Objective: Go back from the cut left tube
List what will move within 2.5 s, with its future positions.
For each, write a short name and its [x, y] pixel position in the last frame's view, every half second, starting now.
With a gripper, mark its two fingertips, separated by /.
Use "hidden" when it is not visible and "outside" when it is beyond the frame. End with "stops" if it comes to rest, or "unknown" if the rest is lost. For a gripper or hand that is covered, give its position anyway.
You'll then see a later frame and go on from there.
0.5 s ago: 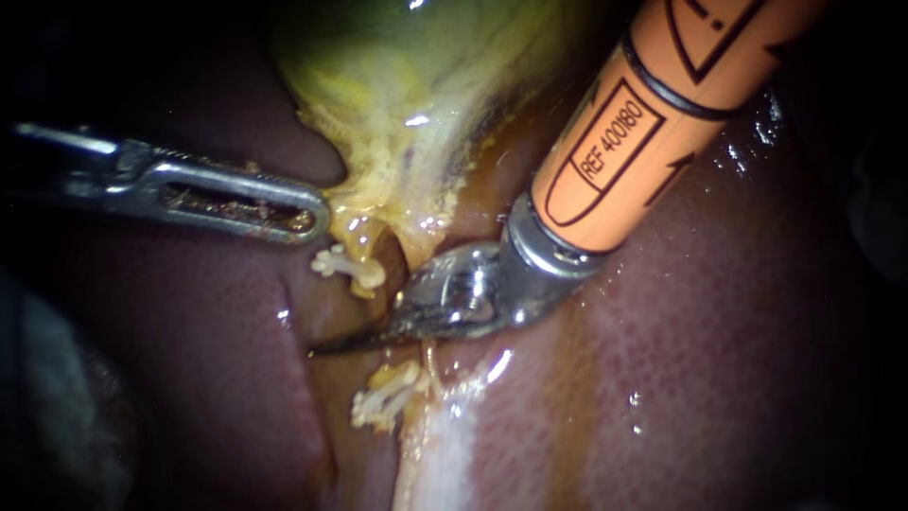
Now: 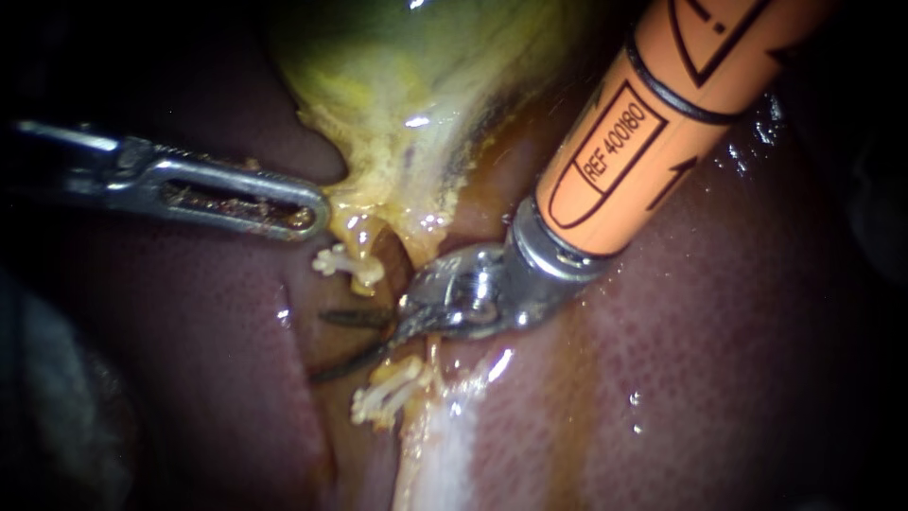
left gripper: [328, 209]/[324, 221] [322, 203]/[318, 216] [319, 200]/[315, 213] [320, 201]/[316, 214] [331, 210]/[327, 223] [357, 227]/[353, 240]
right gripper: [319, 315]/[311, 379] [335, 304]/[328, 376] [470, 277]/[475, 362] [578, 242]/[590, 330] [617, 240]/[629, 330] [620, 240]/[631, 331]

